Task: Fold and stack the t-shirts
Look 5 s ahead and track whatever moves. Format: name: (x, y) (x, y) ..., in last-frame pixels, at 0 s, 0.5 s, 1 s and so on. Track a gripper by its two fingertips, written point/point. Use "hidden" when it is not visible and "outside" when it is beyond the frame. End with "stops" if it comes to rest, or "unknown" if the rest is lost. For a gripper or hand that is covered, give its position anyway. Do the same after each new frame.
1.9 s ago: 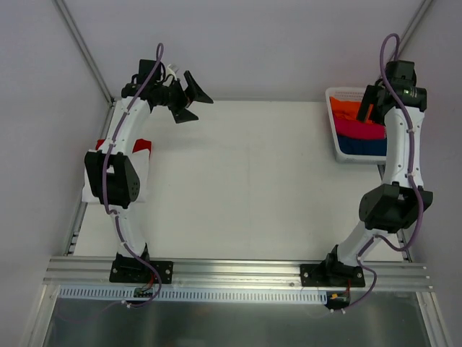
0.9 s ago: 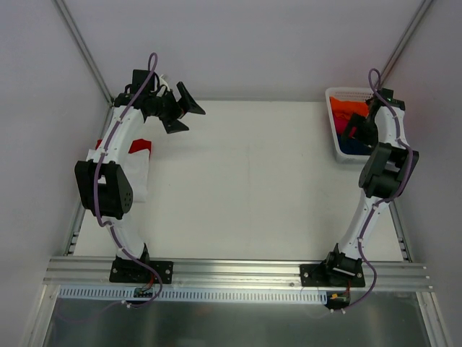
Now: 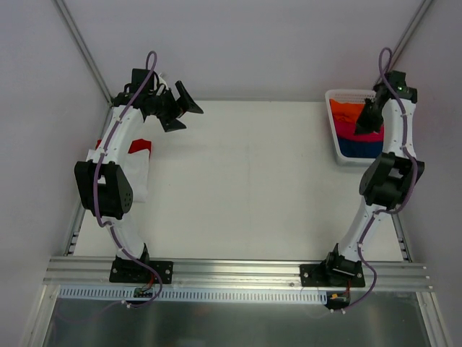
navy blue printed t-shirt: (365, 147) (365, 147) (365, 147) (365, 148) (366, 150) (366, 150) (361, 146) (343, 132) (299, 120) (280, 114) (271, 156)
robot's left gripper: (187, 126)/(203, 111) (187, 126)/(203, 111) (187, 128)/(203, 114) (188, 128)/(205, 114) (187, 125)/(204, 111) (186, 125)/(202, 112) (185, 125)/(202, 112) (187, 126)/(204, 112) (194, 123)/(211, 110) (203, 124)/(220, 112) (206, 124)/(223, 112)
robot's right gripper: (356, 134)/(356, 134) (353, 110)/(367, 116) (355, 131)/(378, 137) (356, 152)/(377, 159) (355, 156)/(377, 162) (352, 161)/(361, 164) (356, 155)/(356, 155) (359, 109)/(359, 109) (310, 92)/(310, 92) (291, 61)/(291, 61) (280, 106)/(280, 106)

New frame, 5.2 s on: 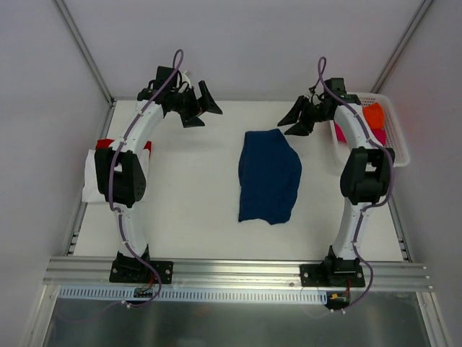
navy blue printed t-shirt: (269, 176) (268, 174) (268, 174) (268, 174) (268, 174) (267, 173) (265, 173) (245, 184) (232, 206) (243, 221) (257, 227)
robot's left gripper: (206, 124)/(223, 112) (207, 144)/(228, 135) (182, 163)/(208, 158) (173, 166)/(200, 159) (183, 170)/(210, 164) (164, 188)/(192, 179) (165, 193)/(192, 185) (170, 189)/(197, 180) (171, 197)/(197, 189) stops
robot's right gripper: (279, 125)/(286, 132) (289, 138)/(305, 141) (273, 194)/(290, 194) (251, 227)/(267, 223) (238, 220)/(253, 215) (225, 205)/(240, 197) (232, 203)/(233, 202) (215, 180)/(215, 180) (226, 169)/(226, 169) (278, 170)/(278, 170) (313, 186)/(314, 186)

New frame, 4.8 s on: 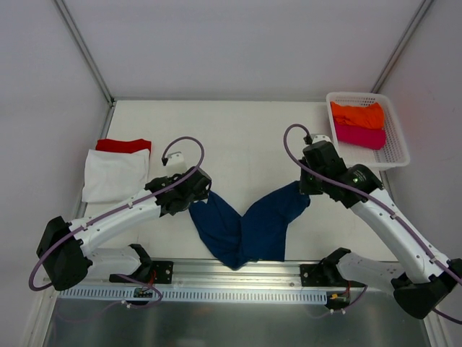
navy blue printed t-shirt: (249, 226) (265, 228) (268, 228) (267, 228) (264, 228) (263, 226) (258, 223) (254, 199) (255, 165) (269, 185) (257, 188)
robot's left gripper: (172, 198)/(199, 191) (193, 198)/(219, 196) (213, 197)/(232, 199) (222, 198)/(227, 199) (207, 197)/(227, 198) (221, 195)/(222, 195) (203, 184)/(204, 184) (181, 158)/(182, 158) (154, 135)/(155, 135) (153, 129)/(154, 129) (172, 138)/(173, 138)
robot's right gripper: (302, 185)/(303, 185) (328, 187)/(329, 187) (333, 188)/(334, 188) (331, 192)/(332, 192) (324, 193)/(325, 193) (324, 193)/(325, 193) (326, 191)/(326, 191) (333, 166)/(334, 166) (373, 147)/(373, 147) (398, 151)/(399, 151) (326, 140)/(328, 140)

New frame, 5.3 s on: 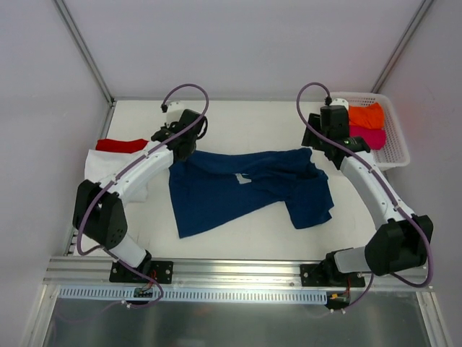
navy blue printed t-shirt: (247, 188) (247, 188) (247, 188) (247, 188) (247, 188) (247, 188) (247, 187) (255, 182) (278, 183) (290, 191) (251, 179)
robot's left gripper: (175, 144)/(176, 143) (181, 139)/(182, 139) (180, 147)/(181, 147) (180, 148)/(181, 148) (179, 150)/(180, 150) (178, 152)/(179, 152) (175, 151)/(176, 151) (176, 124)/(177, 124) (154, 128)/(155, 128) (156, 123)/(157, 123) (177, 130)/(178, 129)
robot's right gripper: (307, 138)/(325, 141) (298, 159)/(314, 162) (284, 186)/(297, 189) (281, 194)/(292, 196) (284, 194)/(295, 195) (287, 194)/(288, 195) (294, 168)/(294, 168) (353, 134)/(354, 134) outside (421, 88)/(421, 88) (334, 82)/(334, 82)

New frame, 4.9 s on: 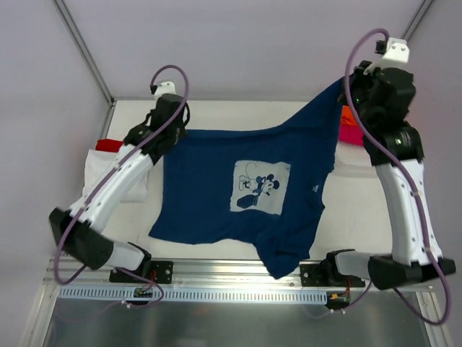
navy blue printed t-shirt: (253, 182) (245, 173) (241, 168) stops
robot's left gripper: (175, 126)/(176, 125) (183, 118)/(184, 118) (181, 112)/(181, 112) (174, 120)/(187, 120) (173, 91)/(187, 89) (189, 116)/(190, 116) (192, 166)/(193, 166) (202, 184)/(203, 184) (208, 192)/(209, 192) (204, 193)/(204, 193) (200, 194)/(200, 194)
robot's right gripper: (346, 78)/(346, 78) (307, 84)/(307, 84) (300, 100)/(300, 100) (294, 110)/(294, 110) (290, 73)/(311, 79) (285, 90)/(302, 93) (279, 165)/(279, 165) (277, 198)/(277, 198) (284, 210)/(284, 210) (284, 206)/(284, 206) (293, 197)/(293, 197)

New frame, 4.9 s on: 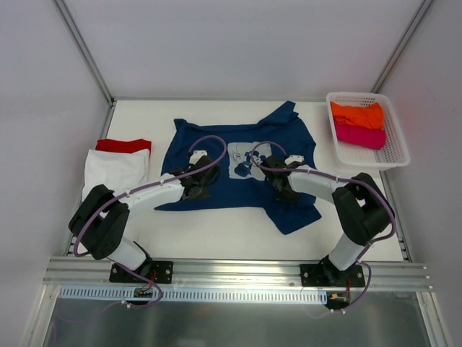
robot's left gripper: (200, 194)/(201, 194) (197, 197)/(198, 197) (198, 197)/(198, 197) (197, 194)/(198, 194) (196, 194)/(197, 194) (195, 190)/(196, 190) (172, 162)/(197, 157) (179, 133)/(202, 126) (163, 118)/(184, 108) (156, 116)/(173, 103) (169, 115)/(185, 104)
robot's right gripper: (291, 199)/(291, 199) (293, 195)/(293, 195) (294, 200)/(294, 200) (287, 213)/(287, 213) (274, 230)/(274, 230) (290, 244)/(290, 244) (278, 185)/(307, 188) (286, 142)/(309, 148) (282, 106)/(302, 115) (284, 100)/(300, 111) (277, 120)/(293, 130)

